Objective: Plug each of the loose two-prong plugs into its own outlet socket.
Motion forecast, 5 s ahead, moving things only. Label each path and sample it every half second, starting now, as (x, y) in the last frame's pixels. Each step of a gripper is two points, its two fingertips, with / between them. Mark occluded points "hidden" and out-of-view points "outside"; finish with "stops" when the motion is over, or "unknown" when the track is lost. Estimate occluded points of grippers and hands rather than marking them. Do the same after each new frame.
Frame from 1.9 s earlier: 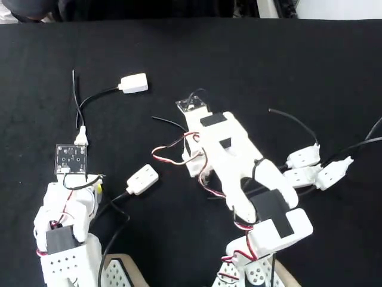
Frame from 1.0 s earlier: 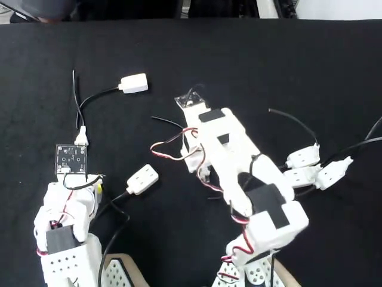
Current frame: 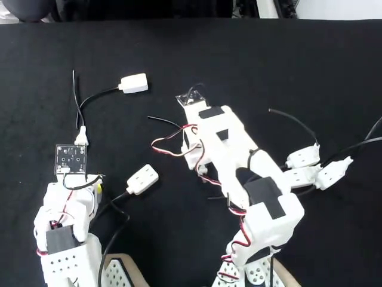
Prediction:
white two-prong plug with black cord: (202, 167) (202, 154) (202, 140) (177, 169) (158, 191) (163, 184) (168, 172) (163, 160) hidden hidden hidden
left gripper: (91, 189)/(97, 188) (91, 189)/(97, 188) (91, 189)/(97, 188) (108, 167)/(126, 168) (122, 150)/(149, 153) (119, 152)/(147, 156) (93, 152)/(109, 152) (64, 167)/(70, 164) (60, 172)/(65, 169) (65, 171)/(71, 168) (66, 170)/(72, 167)
right gripper: (198, 170)/(207, 164) (198, 157)/(207, 152) (198, 143)/(208, 141) (172, 172)/(182, 165) (152, 193)/(162, 184) (155, 186)/(164, 177) (161, 174)/(169, 166) (156, 167)/(165, 159) (152, 172)/(161, 166) (149, 175)/(158, 169) (148, 176)/(157, 170)

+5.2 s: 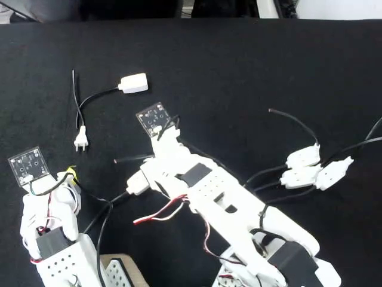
white outlet socket with black cord: (142, 181) (144, 181) (172, 173) (201, 165) (259, 142) (283, 135) hidden (288, 133) stops
left gripper: (66, 170)/(72, 167) (66, 170)/(72, 167) (67, 171)/(73, 168) (67, 171)/(73, 169) (67, 172)/(73, 169) (67, 172)/(73, 169) (67, 172)/(73, 169) (49, 171)/(56, 168) (26, 177)/(37, 168) (7, 187)/(26, 168) (0, 191)/(22, 169)
right gripper: (148, 177)/(156, 171) (150, 179)/(159, 173) (179, 172)/(188, 165) (208, 164)/(216, 158) (267, 142)/(274, 134) (291, 137)/(298, 126) (267, 128)/(279, 117) (175, 132)/(189, 121) (112, 142)/(126, 130) (89, 146)/(102, 134) (75, 144)/(88, 134)

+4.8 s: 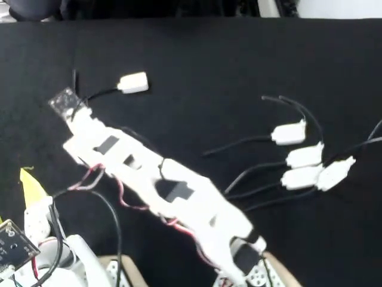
white two-prong plug with black cord: hidden hidden hidden (123, 147) (173, 166) (206, 200) (208, 207) (208, 207) (205, 207) (205, 200) (189, 163)
left gripper: (0, 191)/(22, 169) (0, 191)/(22, 169) (0, 191)/(22, 169) (5, 188)/(24, 168) (29, 173)/(35, 168) (50, 175)/(56, 172) (68, 183)/(75, 181) (73, 185)/(80, 184) stops
right gripper: (75, 145)/(89, 133) (75, 142)/(87, 134) (78, 142)/(87, 135) (119, 151)/(127, 144) (169, 169)/(177, 161) (202, 204)/(210, 196) (202, 210)/(210, 202) (202, 210)/(211, 202) (201, 210)/(208, 202) (200, 203)/(207, 196) (185, 167)/(193, 161)

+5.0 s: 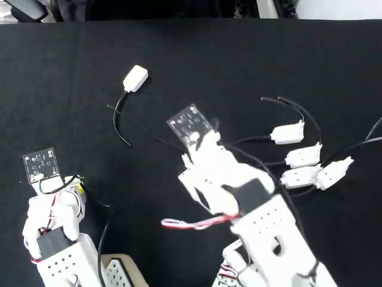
white two-prong plug with black cord: (189, 163) (178, 168) (168, 172) (165, 179) (164, 185) (163, 191) hidden hidden (192, 165) hidden hidden
left gripper: (75, 187)/(81, 185) (101, 167)/(117, 169) (127, 148)/(152, 154) (130, 145)/(157, 151) (128, 146)/(154, 150) (125, 146)/(152, 150) (149, 156)/(175, 165) (116, 148)/(142, 149) (69, 134)/(97, 126) (84, 124)/(112, 118) (112, 109)/(134, 114)
right gripper: (185, 167)/(193, 161) (173, 171)/(181, 163) (161, 176)/(170, 165) (158, 182)/(166, 170) (158, 188)/(166, 177) (157, 195)/(165, 184) (158, 195)/(166, 184) (170, 182)/(179, 173) (184, 167)/(195, 159) (201, 167)/(210, 161) (207, 170)/(215, 164)

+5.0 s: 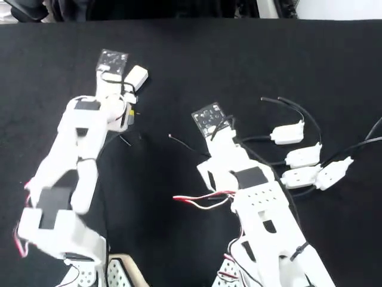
white outlet socket with black cord: (135, 78) (135, 78) (135, 78) (138, 97) (143, 129) (146, 157) (147, 178) stops
left gripper: (112, 109)/(134, 114) (112, 105)/(127, 113) (116, 103)/(124, 111) (118, 120)/(123, 126) (117, 149)/(122, 154) (114, 174)/(118, 180) (108, 193)/(116, 203) (101, 196)/(128, 221) (88, 200)/(106, 214) (75, 204)/(85, 207) (73, 204)/(81, 206)
right gripper: (207, 170)/(215, 164) (207, 170)/(215, 163) (207, 169)/(215, 163) (207, 169)/(215, 163) (207, 169)/(215, 163) (207, 169)/(215, 163) (207, 169)/(215, 162) (208, 167)/(217, 160) (183, 170)/(192, 164) (158, 173)/(167, 167) (151, 175)/(160, 169)

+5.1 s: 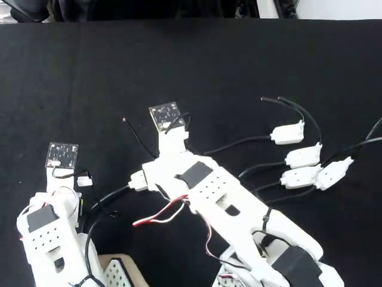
white outlet socket with black cord: (146, 178) (146, 178) (146, 178) (146, 178) (146, 178) (144, 181) (142, 187) (144, 186) (167, 170) (193, 152) (195, 152)
right gripper: (151, 175)/(160, 169) (162, 166)/(172, 161) (158, 169)/(167, 164) (157, 170)/(166, 165) (156, 172)/(166, 166) (154, 176)/(164, 171) (151, 183)/(160, 178) (151, 182)/(160, 176) (172, 165)/(181, 159) (199, 148)/(208, 143) (201, 149)/(210, 144)

